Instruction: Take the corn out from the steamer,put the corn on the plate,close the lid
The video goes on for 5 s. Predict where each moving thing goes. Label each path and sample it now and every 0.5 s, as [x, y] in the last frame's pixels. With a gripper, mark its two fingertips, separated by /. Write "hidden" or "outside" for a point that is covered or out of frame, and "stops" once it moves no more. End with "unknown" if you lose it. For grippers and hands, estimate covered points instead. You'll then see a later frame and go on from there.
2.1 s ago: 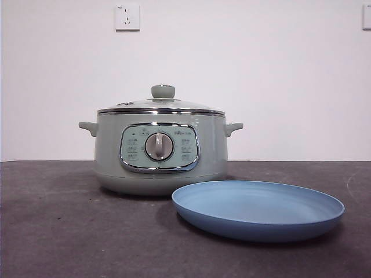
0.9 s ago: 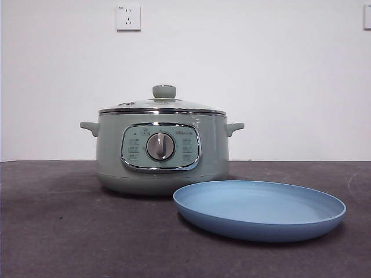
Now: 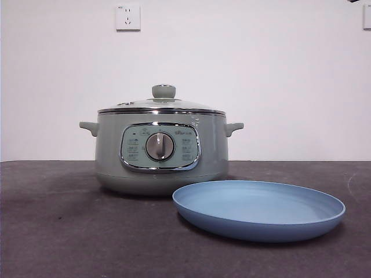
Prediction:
glass lid with knob: [162, 105] [162, 105] [162, 105] [162, 105] [162, 105] [162, 105] [162, 105] [162, 103] [160, 85] [138, 34] [92, 2]
left gripper: outside outside [99, 2]/[129, 0] [138, 48]/[169, 33] [150, 85]/[181, 75] [152, 98]/[182, 93] [154, 98]/[178, 96] [155, 95]/[176, 93] [153, 72]/[175, 70] [138, 24]/[161, 21] outside
right gripper: outside outside outside outside outside outside outside outside outside [307, 0]/[332, 10] [239, 0]/[272, 32]

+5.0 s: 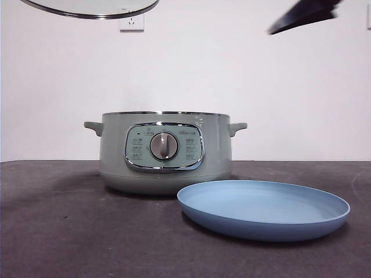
yellow corn cob: hidden hidden hidden hidden hidden hidden [216, 42] [271, 28] [278, 154] [262, 192] [260, 198]
right gripper: [237, 0]/[269, 33] [164, 20]/[206, 46] [144, 86]/[186, 98] [142, 129]/[180, 133] [148, 147]/[170, 145] [168, 106]/[183, 102] [194, 42]/[211, 37] [238, 31]/[261, 22] [244, 149]/[263, 143] [230, 185]/[254, 178] [250, 129]/[287, 132]

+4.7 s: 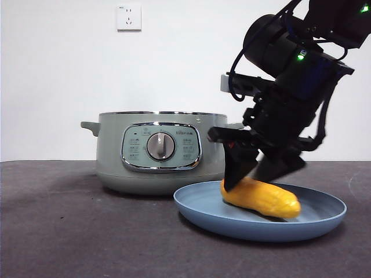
glass lid with knob: hidden hidden [154, 63] [158, 89] [160, 100] [160, 103] [162, 102] [162, 103] stops
left gripper: outside outside [147, 47]/[170, 45] [151, 76]/[174, 74] [154, 89]/[176, 88] [154, 94]/[177, 93] [156, 94]/[179, 92] [156, 95]/[178, 93] stops
right gripper: [227, 191]/[253, 183] [260, 103]/[302, 109] [285, 32]/[341, 50] outside outside outside outside outside outside outside outside

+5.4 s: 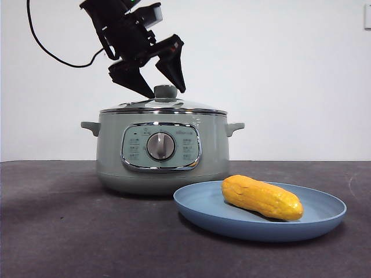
left gripper: [154, 98]/[184, 92] [136, 47]/[168, 33] outside outside outside outside outside outside outside outside outside

